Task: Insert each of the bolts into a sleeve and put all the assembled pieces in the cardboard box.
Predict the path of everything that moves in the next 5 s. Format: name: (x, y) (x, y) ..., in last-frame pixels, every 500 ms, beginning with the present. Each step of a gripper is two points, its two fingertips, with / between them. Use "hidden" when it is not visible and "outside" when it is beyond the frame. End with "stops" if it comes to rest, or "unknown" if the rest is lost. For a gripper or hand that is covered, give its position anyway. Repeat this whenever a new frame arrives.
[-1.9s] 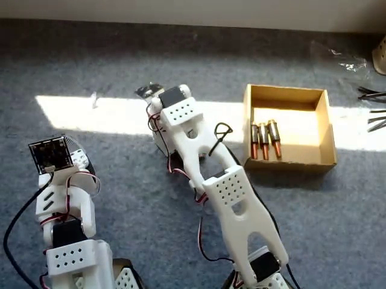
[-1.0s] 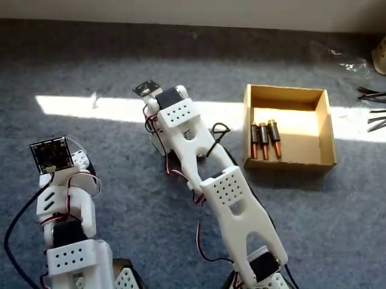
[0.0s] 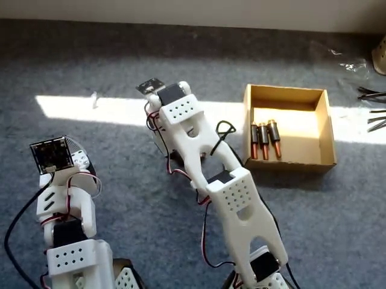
black cylindrical sleeve: hidden hidden hidden hidden hidden hidden hidden hidden (226, 161) (233, 166) (244, 169)
left gripper: (60, 138)/(65, 135) (60, 138)/(65, 135) (60, 138)/(65, 135) (60, 138)/(65, 135) (62, 138)/(66, 137) (81, 136)/(85, 135) (92, 136)/(96, 136) (104, 142)/(108, 142) (121, 146)/(125, 147) (133, 137)/(137, 139) (169, 131)/(173, 133)
right gripper: (176, 151)/(191, 144) (176, 153)/(189, 147) (177, 153)/(188, 148) (178, 154)/(189, 149) (177, 150)/(188, 145) (177, 130)/(188, 125) (189, 128)/(201, 123) (207, 146)/(218, 140) (220, 163)/(232, 158) (227, 167)/(240, 164) (238, 170)/(251, 167)

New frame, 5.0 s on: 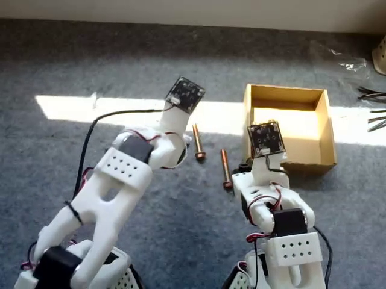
copper-coloured hex bolt: (198, 143) (198, 143) (198, 143) (198, 143) (198, 143) (189, 141) (190, 141) (192, 140) (189, 143) (166, 153) (154, 160)
left gripper: (169, 131)/(173, 133) (183, 133)/(190, 135) (183, 136)/(203, 136) (186, 143)/(210, 142) (189, 148)/(204, 146) (185, 145)/(194, 145) (186, 145)/(194, 145) (187, 144)/(195, 145) (184, 146)/(191, 148) (161, 150)/(164, 157) (149, 155)/(150, 163)

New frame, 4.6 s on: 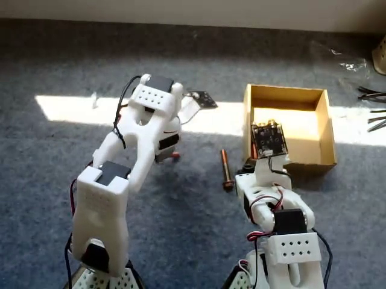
copper-coloured hex bolt: (160, 155) (152, 161) (143, 167) (136, 172) stops
left gripper: (156, 151)/(157, 158) (147, 156)/(148, 164) (139, 162)/(139, 170) (131, 163)/(134, 170) (131, 161)/(139, 163) (125, 169)/(132, 167) (119, 173)/(138, 159) (120, 177)/(148, 153) (122, 180)/(148, 153) (122, 180)/(143, 157) (121, 179)/(134, 165)

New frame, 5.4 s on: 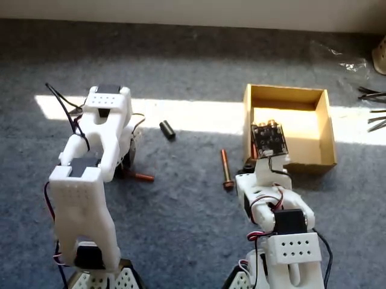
copper-coloured hex bolt: (134, 175) (133, 176) (131, 177) (131, 178) (131, 184) (131, 184) (130, 186) (128, 189) (124, 191) (121, 183) (121, 175)
left gripper: (121, 178)/(128, 170) (118, 181)/(128, 171) (109, 187)/(127, 172) (111, 186)/(127, 173) (121, 185)/(129, 178) (121, 185)/(129, 179) (121, 185)/(129, 180) (120, 185)/(128, 182) (119, 185)/(127, 183) (117, 176)/(125, 177) (119, 167)/(127, 169)

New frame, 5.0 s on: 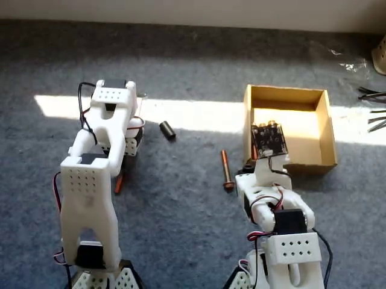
black cylindrical sleeve: (247, 169) (247, 170) (247, 170) (247, 170) (247, 170) (243, 171) (238, 173) (232, 175) (209, 168) (186, 162) (175, 158)
copper-coloured hex bolt: (121, 175) (122, 170) (122, 170) (124, 167) (124, 164) (125, 155) (127, 144) (128, 134) (133, 124) (138, 114) (143, 111)
left gripper: (119, 167)/(127, 169) (120, 164)/(128, 166) (120, 162)/(128, 164) (121, 158)/(130, 160) (122, 155)/(130, 158) (124, 146)/(132, 149) (126, 135)/(134, 138) (127, 125)/(136, 127) (130, 118)/(139, 120) (133, 111)/(143, 112) (137, 110)/(148, 111)
right gripper: (241, 170)/(254, 168) (241, 171)/(254, 168) (241, 171)/(254, 168) (241, 171)/(254, 168) (241, 171)/(254, 168) (236, 173)/(249, 169) (231, 174)/(244, 170) (225, 176)/(238, 172) (201, 170)/(215, 163) (178, 163)/(191, 155) (166, 159)/(180, 151)

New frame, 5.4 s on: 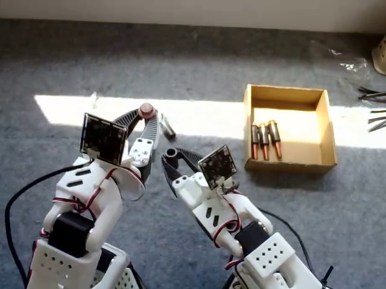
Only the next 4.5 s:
black cylindrical sleeve: (172, 158) (173, 160) (171, 155) (171, 155) (172, 156) (174, 162) (176, 166) (176, 166) (178, 165) (176, 160)
copper-coloured hex bolt: (147, 113) (152, 117) (148, 121) (152, 127) (161, 134) (163, 139) (167, 140) stops
left gripper: (141, 113)/(154, 113) (145, 116)/(160, 116) (141, 119)/(157, 119) (146, 125)/(162, 124) (154, 132)/(169, 132) (156, 138)/(171, 137) (160, 139)/(174, 139) stops
right gripper: (164, 158)/(178, 151) (165, 161)/(179, 153) (163, 160)/(177, 147) (164, 161)/(177, 147) (165, 162)/(178, 148) (167, 168)/(180, 154) (169, 171)/(181, 159) (169, 169)/(182, 159) (171, 166)/(184, 158) (169, 162)/(182, 154)

